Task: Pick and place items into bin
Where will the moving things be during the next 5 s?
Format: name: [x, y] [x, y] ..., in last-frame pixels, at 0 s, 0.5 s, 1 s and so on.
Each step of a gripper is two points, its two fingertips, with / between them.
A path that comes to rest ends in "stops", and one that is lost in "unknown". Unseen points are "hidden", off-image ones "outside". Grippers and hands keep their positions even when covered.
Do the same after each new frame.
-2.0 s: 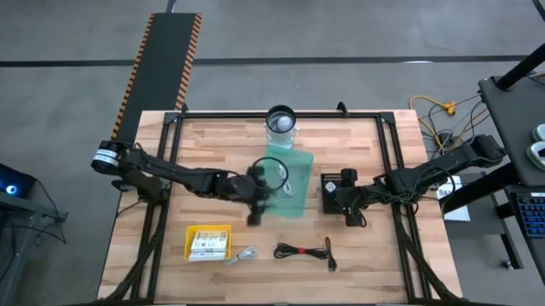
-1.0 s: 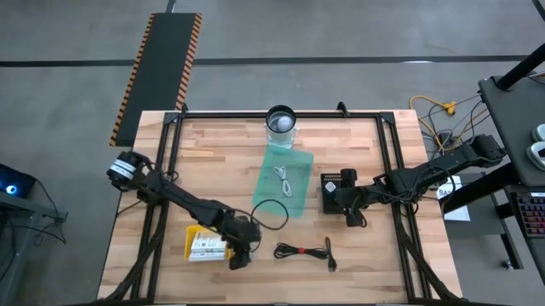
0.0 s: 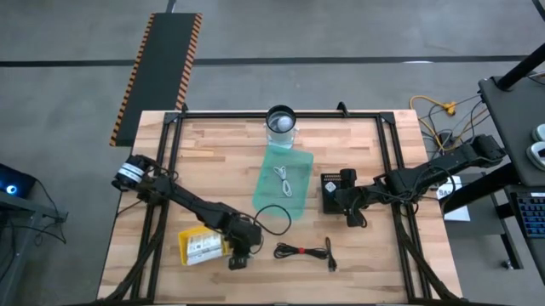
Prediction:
white coiled cable: hidden hidden [281, 194] [286, 204] stops
black cable with red tie: [301, 251] [301, 251] [301, 251] [301, 251] [301, 251] [300, 252] [300, 254] [300, 256] [299, 243] [294, 181] [288, 181]
robot's left gripper: [249, 256]/[249, 257] [277, 223]/[277, 224] [284, 181]/[284, 184] [285, 207]/[281, 223] [282, 245]/[276, 262] [287, 241]/[284, 257] [285, 242]/[283, 257] [284, 248]/[283, 251] [284, 235]/[284, 235] [276, 183]/[276, 183] [273, 175]/[273, 175]

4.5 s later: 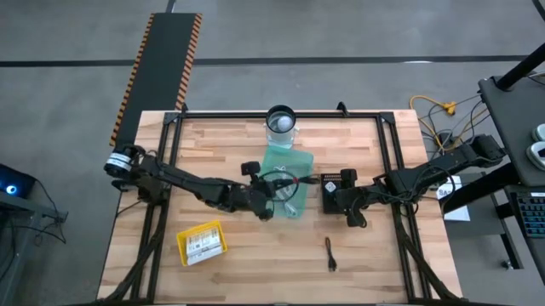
black cable with red tie: [294, 181] [288, 181] [283, 181] [278, 181] stops
small black cable: [330, 254] [330, 254] [330, 254] [330, 254] [330, 254] [330, 254] [327, 245] [318, 223] [311, 205] [309, 199] [307, 199]
robot's left gripper: [276, 183]/[276, 183] [273, 175]/[273, 175] [274, 177]/[278, 185] [302, 228]/[298, 238] [300, 224]/[296, 234] [295, 217]/[292, 228] [293, 217]/[290, 228] [293, 217]/[290, 228] [294, 207]/[293, 218] [297, 199]/[297, 211] [297, 193]/[298, 204]
robot's right gripper: [334, 206]/[332, 194] [334, 206]/[332, 194] [334, 206]/[332, 194] [334, 206]/[332, 194] [336, 232]/[328, 222] [335, 249]/[325, 242] [330, 255]/[324, 251] [324, 245]/[323, 245] [308, 203]/[308, 203] [307, 199]/[307, 199] [307, 199]/[307, 198]

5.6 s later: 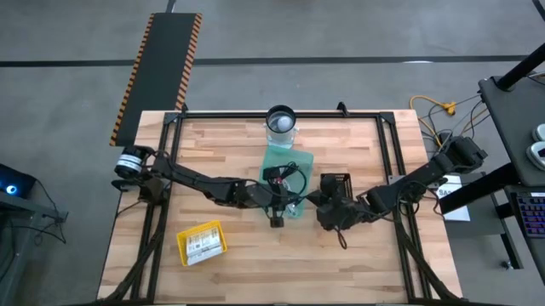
small black cable: [304, 197] [291, 182] [279, 191] [277, 196] stops
robot's left gripper: [297, 193]/[297, 195] [287, 177]/[287, 179] [279, 170]/[283, 186] [260, 181]/[260, 188] [230, 173]/[230, 173] [221, 175]/[221, 175] [218, 177]/[218, 177] [218, 182]/[218, 182] [216, 182]/[216, 182] [219, 184]/[219, 184] [220, 186]/[220, 186]
robot's right gripper: [307, 197]/[307, 197] [314, 190]/[315, 185] [315, 190]/[316, 183] [334, 182]/[335, 179] [352, 165]/[352, 165] [356, 172]/[356, 172] [348, 192]/[348, 192] [343, 179]/[343, 179] stops

